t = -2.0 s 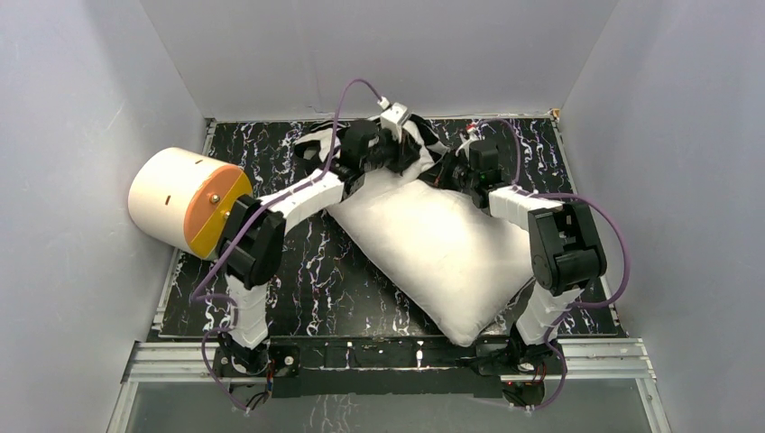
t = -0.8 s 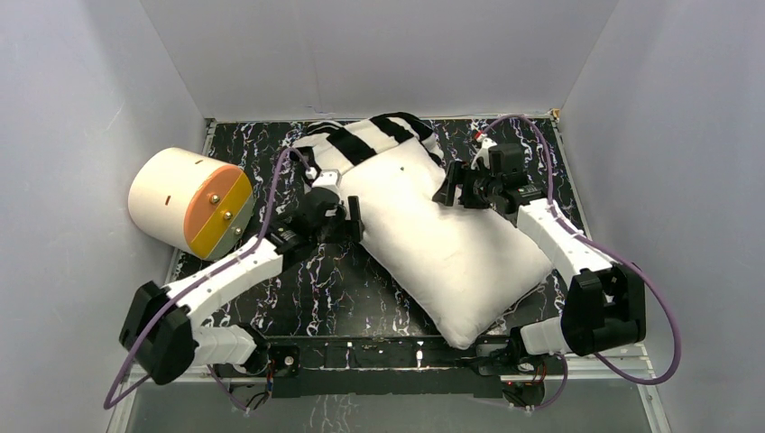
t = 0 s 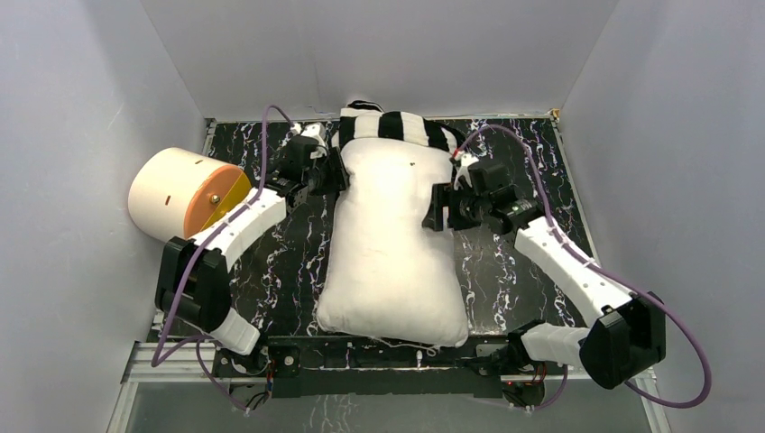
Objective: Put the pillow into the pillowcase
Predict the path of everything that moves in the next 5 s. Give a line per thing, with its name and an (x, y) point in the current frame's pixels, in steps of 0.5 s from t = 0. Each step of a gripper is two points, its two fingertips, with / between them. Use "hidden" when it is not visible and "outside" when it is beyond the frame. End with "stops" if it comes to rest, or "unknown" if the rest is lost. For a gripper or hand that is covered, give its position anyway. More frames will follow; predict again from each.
white pillow: (392, 238) (390, 238) (390, 238) (382, 235) (374, 234) (374, 234) (374, 234) (365, 232) (343, 228) (337, 230) (337, 228)
black and white striped pillowcase: (396, 130) (398, 134) (396, 133) (399, 136) (393, 135) (392, 135) (390, 135) (391, 138) (396, 145) stops
robot's left gripper: (334, 184)/(352, 180) (354, 155)/(385, 159) (407, 180)/(439, 196) (395, 178)/(398, 179) (383, 168)/(386, 169) (386, 170)/(389, 171) (384, 168)/(387, 169) (374, 161)/(377, 162) (368, 161)/(371, 162) (358, 158)/(386, 157) (293, 167)/(322, 164)
robot's right gripper: (423, 223)/(447, 220) (452, 159)/(473, 157) (469, 177)/(486, 178) (464, 165)/(473, 163) (440, 158)/(446, 152) (426, 133)/(435, 123) (417, 138)/(429, 123) (408, 146)/(408, 146) (407, 171)/(407, 171) (413, 167)/(426, 159) (390, 210)/(411, 214)

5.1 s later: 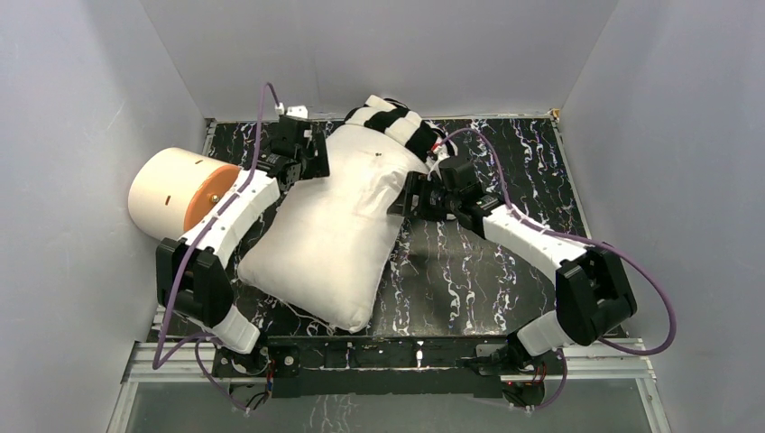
white pillow: (337, 227) (371, 226) (430, 219) (424, 219) (424, 218) (423, 217) (422, 217) (419, 219) (418, 217) (434, 224) (434, 224)
black and white striped pillowcase: (398, 140) (393, 138) (377, 130) (375, 133) (376, 134) (376, 136) (375, 136) (373, 136) (373, 137) (369, 140) (366, 141)
robot's left gripper: (294, 171)/(322, 168) (356, 199)/(368, 198) (366, 191)/(384, 189) (314, 156)/(335, 153) (324, 146)/(345, 148) (346, 150)/(347, 150) (351, 179)/(353, 179) (328, 178)/(343, 178) (304, 177)/(319, 170) (306, 199)/(328, 188) (325, 202)/(343, 190)
robot's right gripper: (389, 209)/(410, 213) (416, 173)/(429, 175) (427, 146)/(448, 145) (414, 127)/(443, 120) (364, 169)/(381, 156) (371, 161)/(376, 159) (371, 156)/(374, 156) (373, 156)/(396, 147) (355, 202)/(375, 177) (370, 176)/(371, 175) (386, 173)/(386, 173)

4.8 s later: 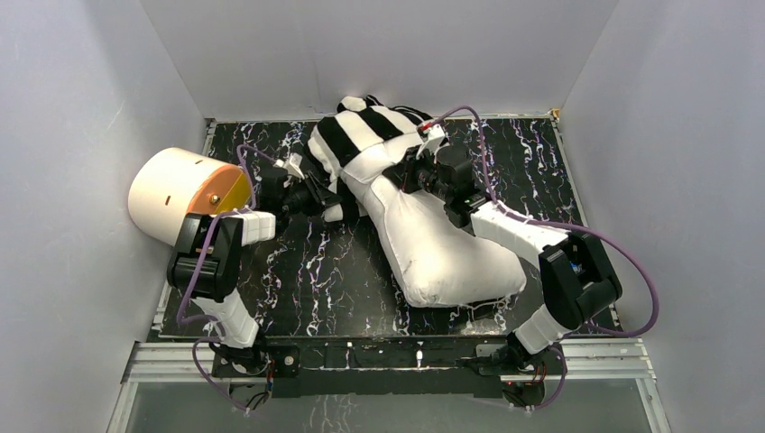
white pillow: (433, 225) (436, 223) (422, 230) (429, 241) (438, 238) (438, 241) (436, 243) (436, 243) (437, 242) (444, 239) (441, 234)
black and white striped pillowcase: (363, 141) (371, 141) (371, 124) (354, 161) (357, 162) stops
robot's left gripper: (340, 200)/(343, 198) (374, 206)/(376, 206) (381, 148)/(383, 149) (390, 153)/(406, 155) (352, 149)/(376, 157) (378, 182)/(380, 183) (415, 211)/(420, 212) (344, 187)/(366, 187) (326, 218)/(346, 215) (330, 229)/(351, 230) (348, 232)/(350, 232)
robot's right gripper: (386, 170)/(386, 170) (397, 162)/(397, 162) (398, 146)/(398, 146) (417, 177)/(431, 182) (442, 145)/(465, 148) (434, 206)/(453, 208) (426, 195)/(442, 201) (424, 192)/(446, 191) (384, 232)/(407, 211) (385, 225)/(386, 224) (382, 217)/(382, 217)

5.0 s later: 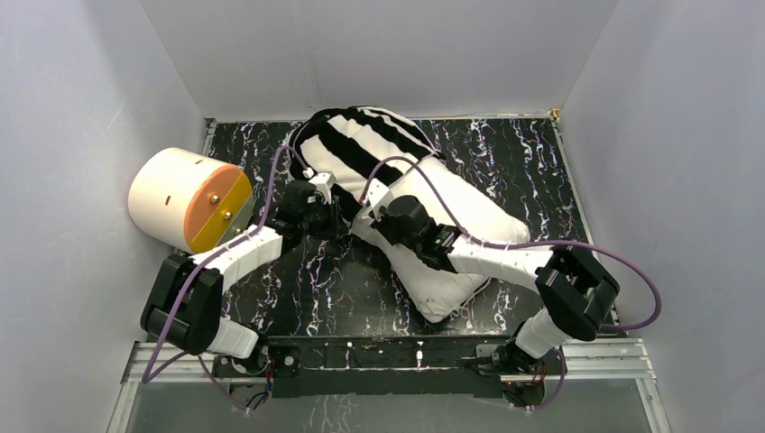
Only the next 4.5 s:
black and white striped pillowcase: (359, 155) (355, 164) (355, 161) (356, 162) (354, 163) (355, 162) (362, 157) (368, 159) (372, 156) (374, 154)
robot's left gripper: (343, 230)/(348, 230) (358, 253)/(360, 253) (350, 242)/(367, 243) (359, 182)/(382, 189) (390, 147)/(414, 158) (426, 158)/(429, 159) (421, 176)/(429, 178) (352, 161)/(375, 161) (322, 180)/(346, 177) (312, 188)/(335, 186)
robot's right gripper: (382, 219)/(382, 219) (383, 207)/(383, 207) (385, 209)/(385, 209) (398, 189)/(423, 176) (438, 174)/(453, 171) (433, 183)/(438, 181) (430, 181)/(438, 180) (409, 185)/(434, 175) (374, 239)/(392, 209) (378, 219)/(378, 219)

